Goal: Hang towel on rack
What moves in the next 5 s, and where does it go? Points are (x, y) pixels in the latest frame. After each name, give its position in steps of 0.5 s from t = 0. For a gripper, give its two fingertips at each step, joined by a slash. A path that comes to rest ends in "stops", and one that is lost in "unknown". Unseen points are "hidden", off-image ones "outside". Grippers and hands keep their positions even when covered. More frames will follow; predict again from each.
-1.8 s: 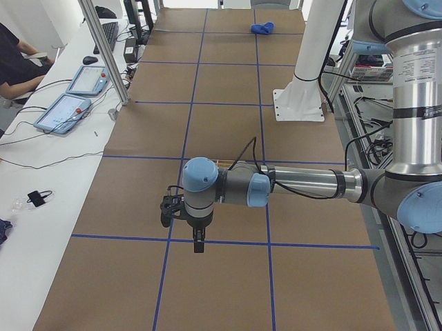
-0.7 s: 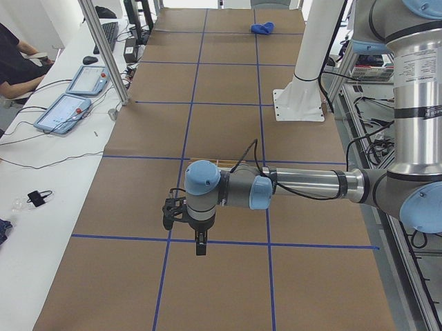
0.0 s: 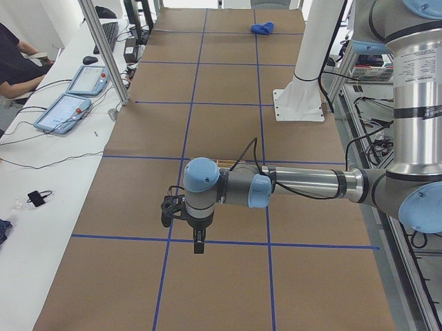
robot's right gripper: (221, 5)/(223, 0) (220, 5)/(222, 0) (226, 6)/(228, 1) (236, 9)/(238, 4) (248, 13)/(248, 8) (254, 16)/(254, 11) (253, 19)/(254, 13) (257, 21)/(258, 15) (261, 22)/(263, 16) (261, 27)/(262, 21) (260, 31)/(260, 25)

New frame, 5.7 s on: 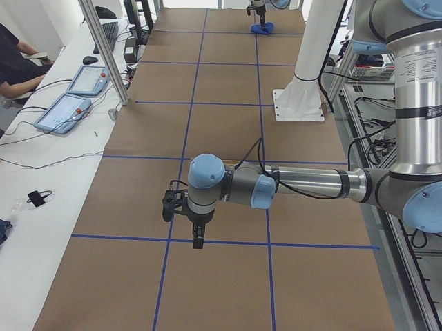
blue towel: (262, 28) (262, 28) (262, 28) (262, 29) (260, 30) (250, 30) (240, 31) (229, 32) (219, 33) (215, 37) (218, 44)
robot's left gripper: (197, 244)/(198, 219) (197, 244)/(198, 219) (197, 244)/(198, 218) (197, 244)/(198, 219) (197, 244)/(198, 219) (195, 243)/(197, 218) (194, 242)/(196, 216) (187, 238)/(190, 213) (164, 208)/(168, 185) (158, 149)/(158, 131) (172, 115)/(168, 99)
robot's right gripper: (264, 31)/(264, 25) (265, 31)/(265, 25) (265, 32)/(265, 28) (265, 30)/(265, 30) (263, 29)/(263, 29) (254, 26)/(254, 26) (239, 21)/(239, 21) (223, 15)/(223, 15) (214, 19)/(214, 19) (211, 23)/(211, 23) (213, 35)/(213, 35)

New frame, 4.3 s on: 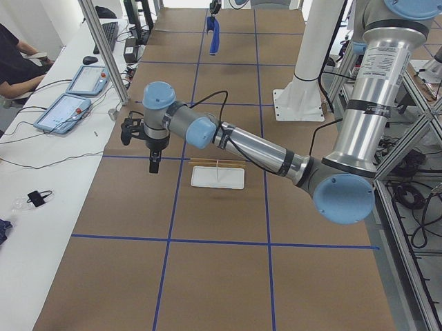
blue towel: (213, 34) (217, 41) (220, 48) (224, 55) (226, 56) stops
robot's left gripper: (155, 173)/(158, 153) (166, 128)/(164, 111) (178, 100)/(173, 85) (194, 85)/(188, 70) (206, 72)/(200, 57) (214, 65)/(208, 51) (216, 61)/(211, 48) (217, 58)/(214, 50) (218, 55)/(217, 51) (220, 54)/(218, 48) (219, 51)/(219, 51)
robot's right gripper: (212, 22)/(212, 22) (211, 30)/(211, 30) (216, 40)/(216, 40) (222, 43)/(221, 43) (224, 46)/(224, 45) (225, 44)/(225, 44) stops

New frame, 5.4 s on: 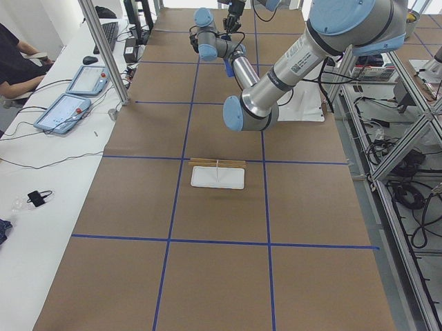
blue towel: (227, 56) (221, 68) (214, 80) (212, 98) (213, 120) (213, 142) (215, 151) (217, 160) (218, 169) (218, 171) hidden
robot's left gripper: (218, 52)/(218, 51) (215, 52)/(215, 52) (211, 66)/(211, 65) (206, 77)/(206, 77) (202, 96)/(202, 95) (204, 128)/(204, 127) (208, 161)/(207, 161) (212, 176)/(212, 176) (209, 183)/(208, 181) (207, 192)/(199, 176) (193, 207)/(192, 187)
robot's right gripper: (227, 41)/(227, 41) (234, 39)/(229, 36) (229, 25)/(225, 19) (224, 13)/(221, 4) (220, 11)/(219, 2) (221, 11)/(221, 3) (220, 9)/(221, 2) (220, 8)/(221, 1) (219, 7)/(221, 1) (219, 5)/outside (218, 3)/outside

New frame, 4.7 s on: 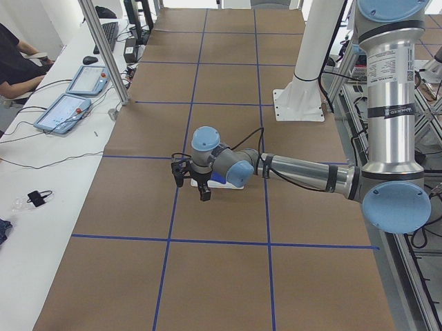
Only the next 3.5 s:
robot's left gripper: (203, 198)/(196, 179) (184, 211)/(187, 190) (167, 225)/(179, 204) (166, 240)/(177, 218) (173, 240)/(178, 216) stops

